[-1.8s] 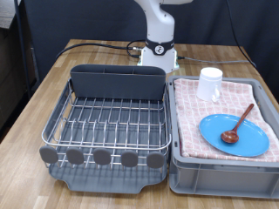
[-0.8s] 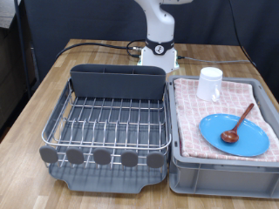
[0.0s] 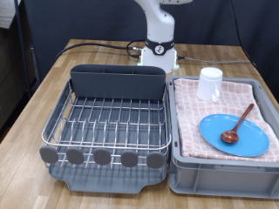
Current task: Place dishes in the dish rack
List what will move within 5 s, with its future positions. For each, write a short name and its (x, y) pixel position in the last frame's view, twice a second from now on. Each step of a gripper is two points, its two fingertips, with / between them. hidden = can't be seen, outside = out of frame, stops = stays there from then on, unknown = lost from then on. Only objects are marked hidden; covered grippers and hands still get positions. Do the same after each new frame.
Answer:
gripper: outside (228, 12)/(262, 19) (244, 35)/(277, 43) (243, 48)/(277, 57) (244, 68)/(276, 77) (241, 84)/(273, 93) (236, 98)/(267, 107) (231, 109)/(262, 117) (228, 114)/(258, 122) (226, 119)/(255, 126) (233, 121)/(246, 125)

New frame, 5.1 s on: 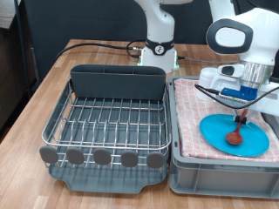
brown wooden spoon: (238, 128) (242, 120) (244, 94) (229, 78) (211, 64) (191, 53) (171, 45) (163, 42) (157, 43) (153, 47) (150, 51)
gripper: (236, 122)/(244, 124) (242, 115)/(245, 116) (247, 90)/(250, 92) (238, 66)/(241, 67) (222, 60)/(224, 62) (197, 52)/(198, 53) (174, 44)/(175, 46) (168, 42)/(169, 43) (163, 43)/(162, 44) (157, 45)/(157, 46) (154, 49)/(154, 50)

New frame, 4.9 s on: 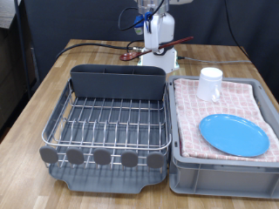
brown wooden spoon: (151, 51) (145, 52) (138, 60) (134, 65) (142, 61) (148, 57) (150, 56) (149, 57) (143, 60) (139, 71) (139, 73)
gripper: (155, 49)/(155, 50) (148, 50)/(148, 51) (140, 60)/(140, 61) (139, 66)/(139, 68) (146, 61)/(146, 62) (155, 57)/(155, 58) (155, 56)/(155, 57) (156, 54)/(156, 55) (148, 59)/(147, 60) (140, 64)/(139, 68) (139, 64)/(136, 74)

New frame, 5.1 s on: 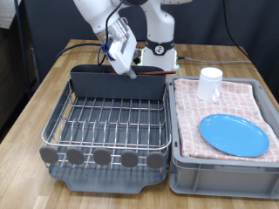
gripper: (138, 63)/(136, 76) (144, 59)/(141, 72) (153, 48)/(151, 61) (161, 36)/(164, 49) (170, 32)/(182, 45) (170, 38)/(191, 48) (189, 48)/(218, 58) (201, 63)/(232, 72) (198, 87)/(229, 93) (196, 99)/(225, 103) (199, 99)/(228, 102)

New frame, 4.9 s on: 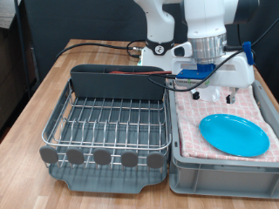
blue plate: (234, 135) (234, 135) (234, 135) (234, 135) (234, 135) (234, 135) (235, 135) (242, 136) (243, 136) (233, 131) (212, 109)
gripper: (198, 99)/(228, 103) (201, 101)/(229, 102) (198, 103)/(227, 103) (198, 107)/(225, 106) (196, 111)/(223, 110) (199, 119)/(227, 117) (204, 124)/(231, 122) (208, 124)/(226, 124) (215, 124)/(217, 124) (205, 114)/(207, 114) (191, 87)/(192, 87)

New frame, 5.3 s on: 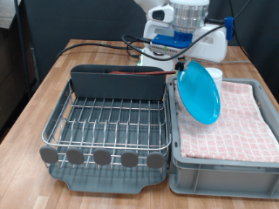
blue plate: (199, 92) (189, 76) (146, 66) (122, 62) (103, 59) (87, 58) (83, 63) (78, 73) (78, 82) (79, 88) (81, 94)
gripper: (179, 70)/(180, 70) (170, 54)/(171, 54) (134, 42)/(135, 43) (106, 36)/(107, 36) (91, 29)/(92, 29) (75, 30)/(76, 30) (71, 34)/(72, 35) (67, 47)/(68, 47) (66, 52)/(67, 52) (73, 60)/(74, 61) (76, 70)/(77, 70)

